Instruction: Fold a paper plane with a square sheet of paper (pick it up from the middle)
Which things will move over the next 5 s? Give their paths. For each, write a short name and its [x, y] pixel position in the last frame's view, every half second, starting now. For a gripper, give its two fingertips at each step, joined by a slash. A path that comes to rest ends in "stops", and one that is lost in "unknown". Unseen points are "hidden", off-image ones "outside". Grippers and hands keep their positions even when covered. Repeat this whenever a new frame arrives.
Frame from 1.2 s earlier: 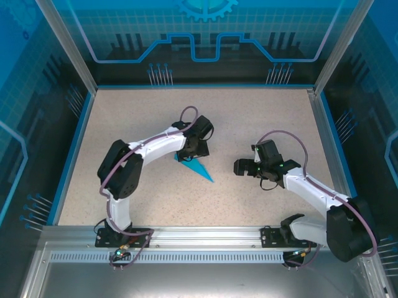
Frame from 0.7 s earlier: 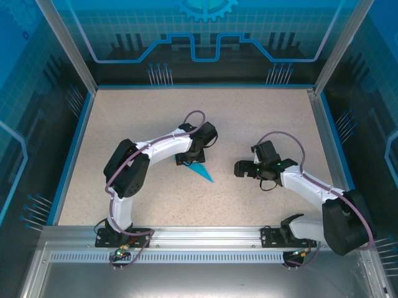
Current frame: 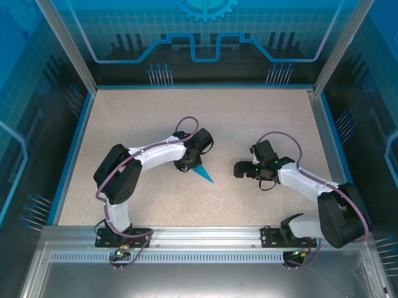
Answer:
blue paper plane: [192, 164] [192, 162] [215, 158] [220, 165] [217, 169] stops
robot's left gripper: [184, 166]/[189, 165] [188, 160]/[188, 160] [208, 150]/[208, 150] [212, 160]/[212, 160] [207, 165]/[207, 165] [207, 167]/[207, 167] [207, 167]/[207, 167] [206, 167]/[206, 167] [206, 167]/[206, 167] [199, 167]/[204, 164] [177, 163]/[190, 157]
robot's right gripper: [238, 171]/[258, 173] [238, 171]/[258, 173] [241, 165]/[262, 167] [231, 171]/[248, 172] [215, 173]/[227, 174] [211, 174]/[221, 174] [212, 178]/[222, 179] [213, 178]/[220, 178] [214, 176]/[220, 177] stops

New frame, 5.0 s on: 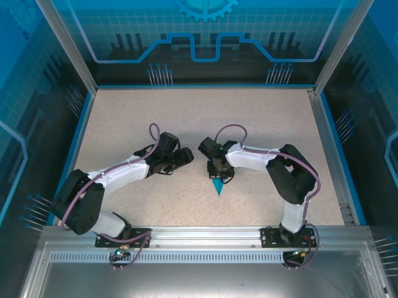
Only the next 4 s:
blue paper plane: [217, 171] [217, 171] [216, 159] [215, 153] stops
robot's left gripper: [177, 163]/[190, 157] [170, 167]/[187, 159] [160, 168]/[180, 159] [158, 169]/[178, 160] [158, 169]/[178, 160] [152, 163]/[172, 155] [124, 147]/[145, 139] [115, 148]/[136, 142] [128, 141]/[149, 140]
robot's right gripper: [217, 176]/[220, 176] [216, 176]/[219, 176] [214, 167]/[216, 167] [216, 157]/[218, 157] [214, 157]/[218, 157] [209, 135]/[226, 136] [270, 133]/[293, 139] [274, 142]/[296, 146] [265, 139]/[287, 139]

